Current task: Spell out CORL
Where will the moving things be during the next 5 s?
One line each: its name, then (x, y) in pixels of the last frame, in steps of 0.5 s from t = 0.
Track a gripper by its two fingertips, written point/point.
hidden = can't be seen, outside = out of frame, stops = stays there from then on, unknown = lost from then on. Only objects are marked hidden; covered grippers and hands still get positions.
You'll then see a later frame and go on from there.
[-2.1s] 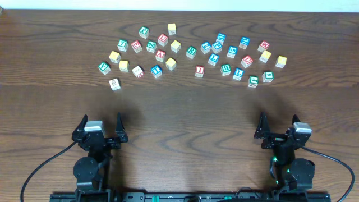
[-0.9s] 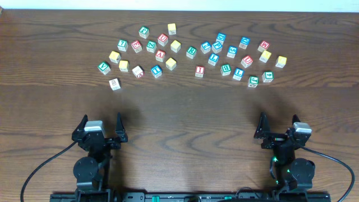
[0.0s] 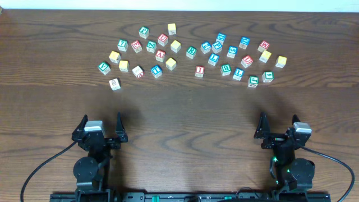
robot's left gripper: (87, 116)/(117, 114) (87, 116)/(117, 114) (87, 116)/(117, 114) (87, 116)/(117, 114) (87, 116)/(117, 114) (87, 116)/(117, 114) (87, 116)/(117, 114) (88, 115)/(119, 114) (87, 95)/(120, 97) (85, 77)/(118, 78) (86, 68)/(118, 70)

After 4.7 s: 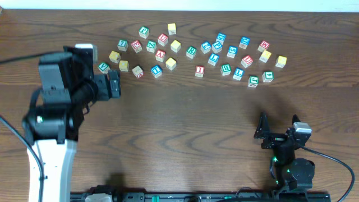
robot's left gripper: (84, 71)/(117, 73) (89, 69)/(120, 71) (89, 69)/(120, 71) (89, 69)/(120, 71) (89, 69)/(120, 71) (89, 70)/(120, 71) (89, 70)/(120, 71) (89, 70)/(120, 71) (89, 68)/(120, 70) (89, 63)/(120, 63) (92, 62)/(120, 59)
robot's right gripper: (263, 113)/(292, 115) (263, 113)/(292, 115) (263, 113)/(292, 115) (263, 112)/(292, 115) (271, 99)/(303, 102) (271, 62)/(305, 64) (267, 38)/(298, 39) (260, 41)/(289, 40) (257, 41)/(286, 39) (255, 42)/(284, 39) (254, 47)/(281, 45)

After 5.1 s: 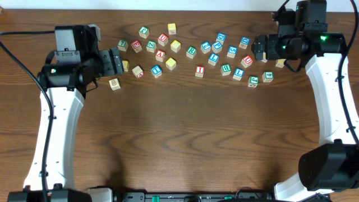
robot's left gripper: (92, 61)/(119, 58) (100, 42)/(128, 39) (105, 47)/(130, 44) (120, 48)/(145, 46) (147, 45)/(170, 47) (153, 33)/(175, 40) (160, 41)/(179, 49) (167, 38)/(185, 47) (169, 35)/(186, 44) (170, 40)/(185, 48) (171, 42)/(180, 45)

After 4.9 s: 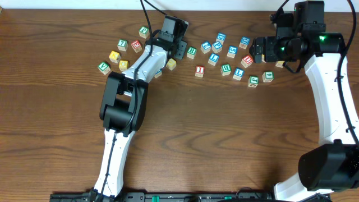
yellow letter block: hidden hidden hidden hidden (163, 72) (161, 89) (162, 99) hidden hidden (163, 101) (163, 101)
robot's left gripper: (171, 41)/(181, 46) (170, 45)/(177, 46) (170, 45)/(176, 46) (166, 39)/(172, 39) (159, 65)/(166, 66) (156, 90)/(163, 90) (158, 99)/(164, 100) stops

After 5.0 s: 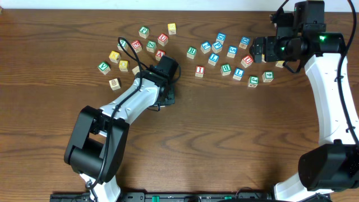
robot's left gripper: (157, 99)/(164, 99) (158, 97)/(166, 98) (158, 98)/(168, 99) (152, 82)/(163, 82) (109, 52)/(121, 51) (111, 55)/(121, 55) (115, 60)/(125, 59) (116, 61)/(126, 61) (116, 61)/(126, 61) (119, 61)/(129, 61) (119, 61)/(129, 61)

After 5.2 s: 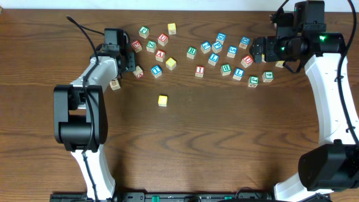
robot's left gripper: (120, 63)/(129, 63) (121, 63)/(129, 63) (119, 53)/(127, 53) (153, 76)/(161, 78) (173, 93)/(180, 94) (172, 100)/(179, 101) stops

